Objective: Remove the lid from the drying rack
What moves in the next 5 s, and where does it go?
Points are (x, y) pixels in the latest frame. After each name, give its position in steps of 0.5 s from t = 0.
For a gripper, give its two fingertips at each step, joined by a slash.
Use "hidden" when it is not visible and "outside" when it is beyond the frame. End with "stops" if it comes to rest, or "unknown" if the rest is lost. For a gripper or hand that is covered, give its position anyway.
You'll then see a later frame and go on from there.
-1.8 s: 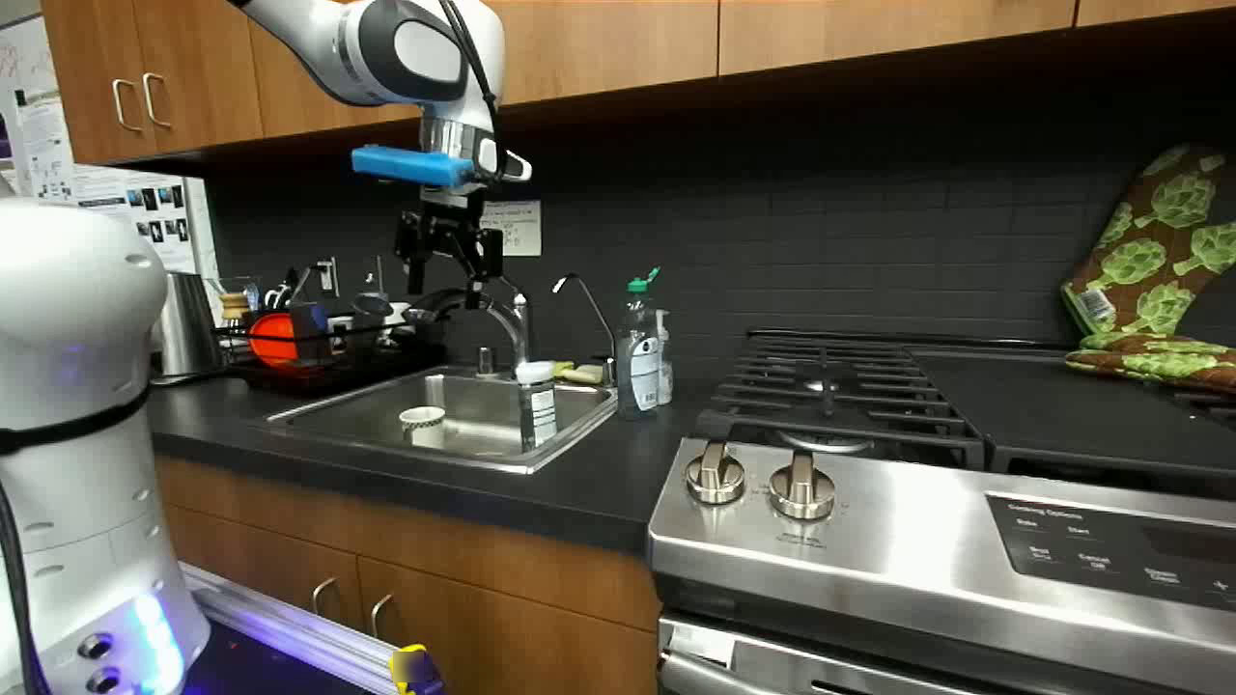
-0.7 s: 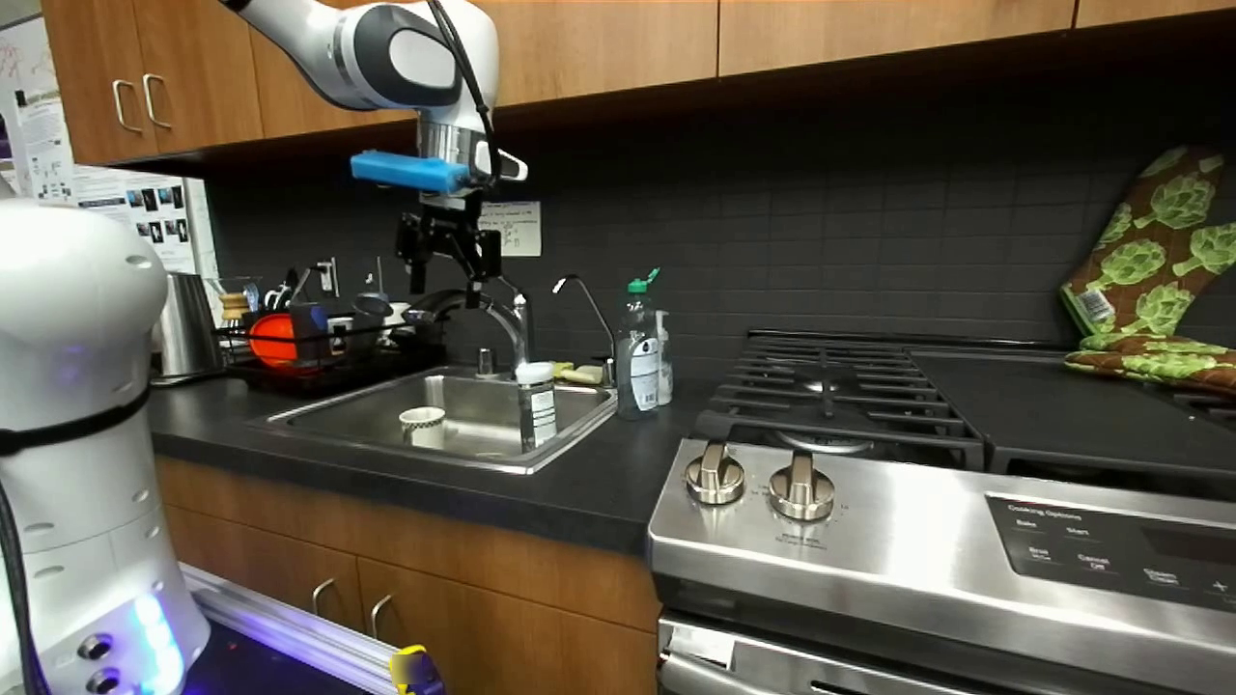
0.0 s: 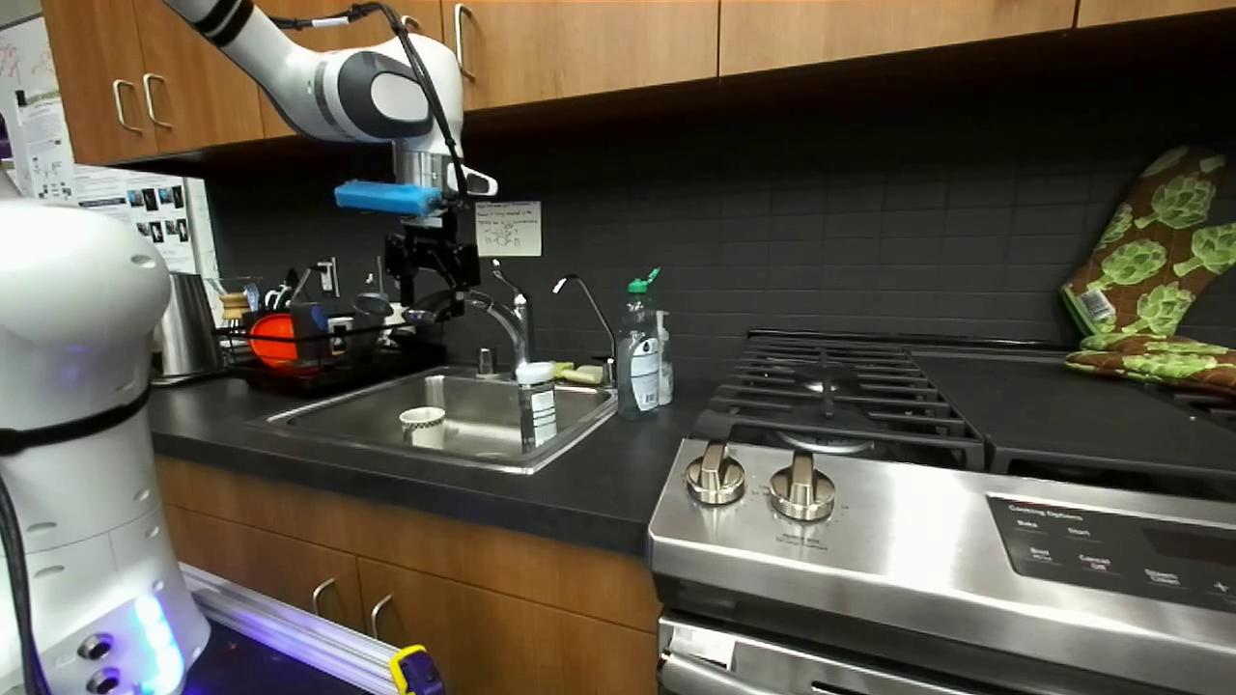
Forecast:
gripper: (458, 318)/(412, 309) (442, 325)/(395, 317) (412, 325)/(364, 318) (367, 326)/(317, 319) (338, 323)/(289, 315) (325, 320)/(279, 313) (308, 315)/(264, 308) (283, 314)/(240, 307) (252, 313)/(208, 303) (228, 318)/(182, 307) (223, 323)/(172, 317)

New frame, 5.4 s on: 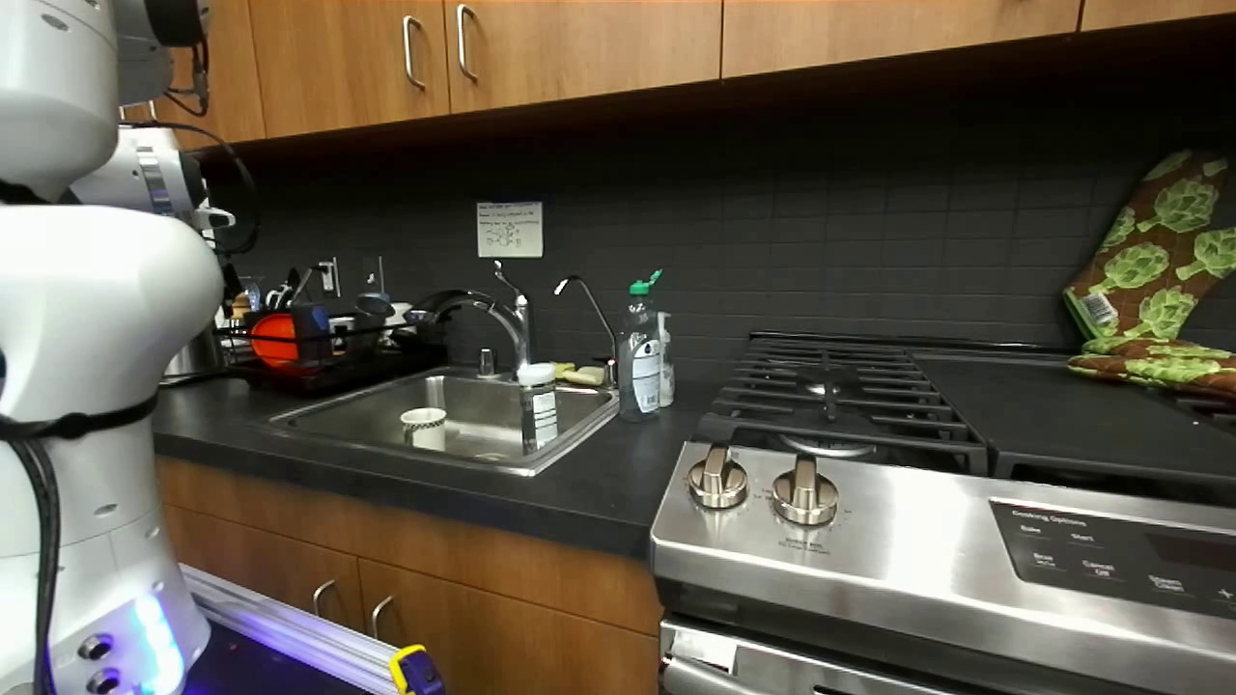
red plastic lid: (274, 340) (274, 340) (274, 340) (274, 340) (275, 339) (276, 337) (278, 335) (271, 326) (263, 317) hidden hidden
gripper: (229, 317)/(179, 317) (253, 313)/(205, 317) (268, 315)/(222, 322) (273, 319)/(228, 327) (279, 326)/(236, 335) (273, 336)/(254, 340) (266, 333)/(260, 334) (258, 319)/(253, 320) (233, 292)/(227, 293) (196, 268)/(189, 268) (144, 259)/(136, 259)

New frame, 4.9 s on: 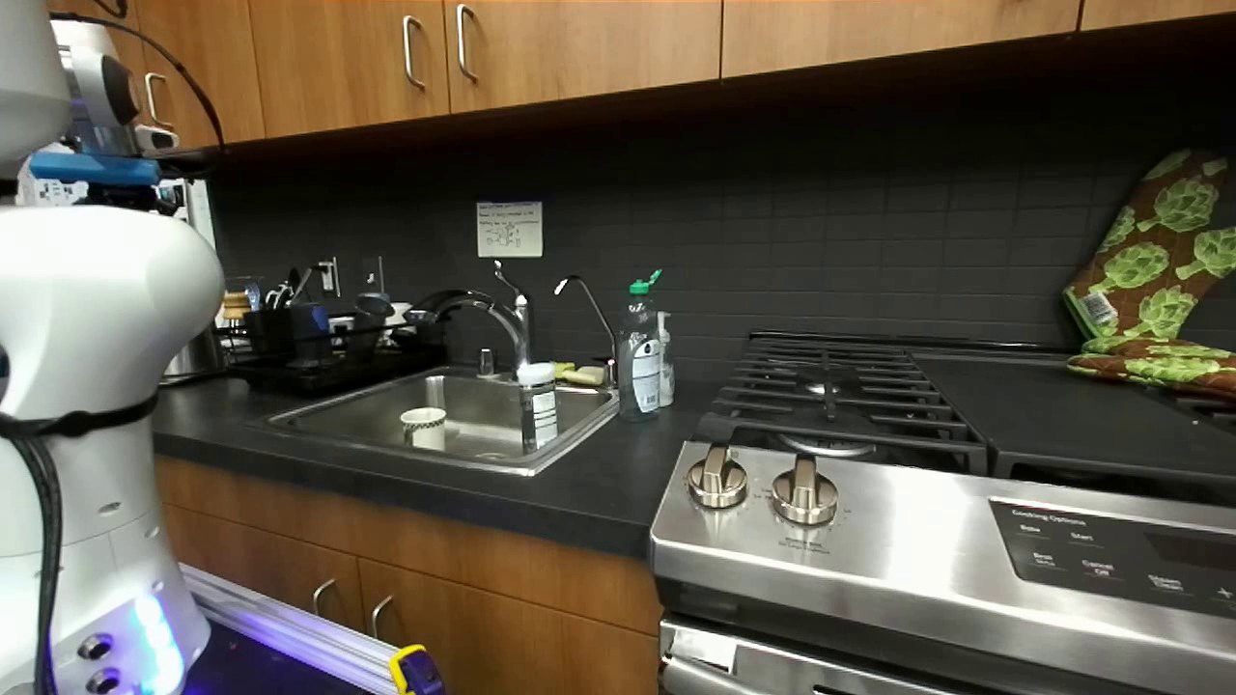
red plastic lid: hidden hidden (182, 349) (193, 368) (200, 373) (200, 379) (200, 389) (203, 405) stops
gripper: (150, 258)/(142, 258) (134, 285)/(125, 285) (156, 322)/(147, 322) (170, 347)/(161, 347) (170, 354)/(162, 355) (165, 366)/(156, 367) (158, 378)/(150, 379) (169, 386)/(131, 389) (181, 369)/(115, 370) (188, 352)/(123, 351) (203, 339)/(139, 337)

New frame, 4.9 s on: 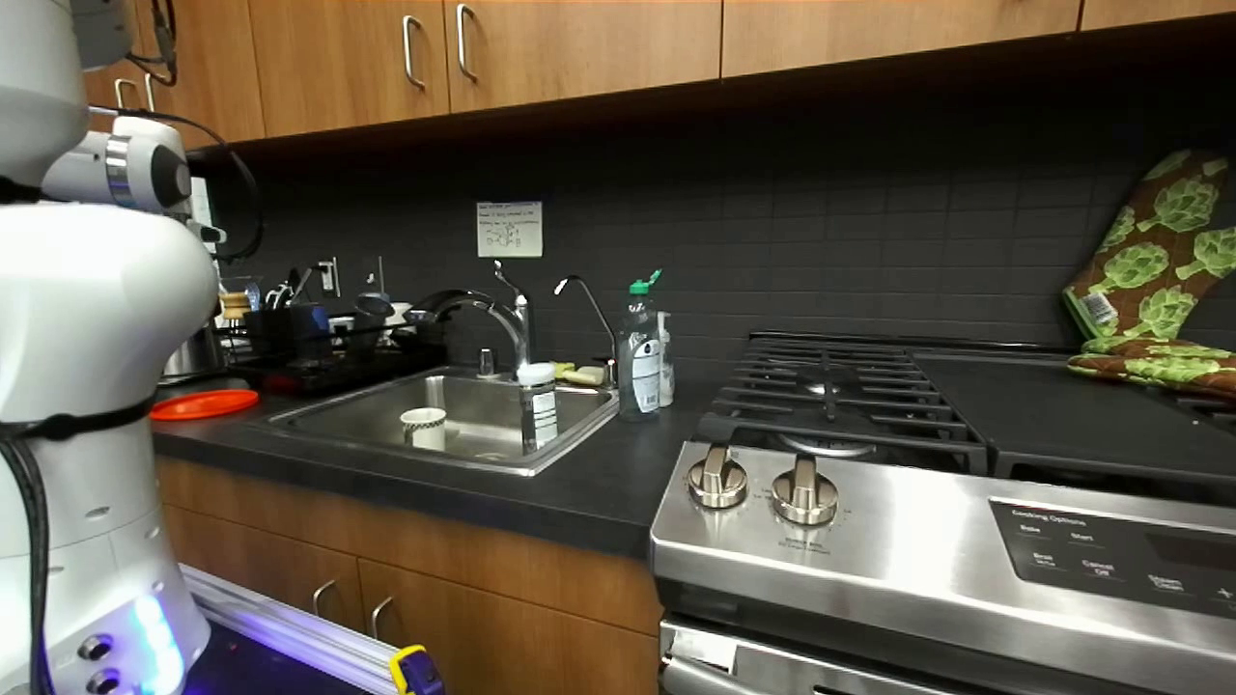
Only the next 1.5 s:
gripper: (199, 343)/(136, 341) (216, 333)/(154, 331) (242, 321)/(182, 319) (269, 309)/(212, 307)

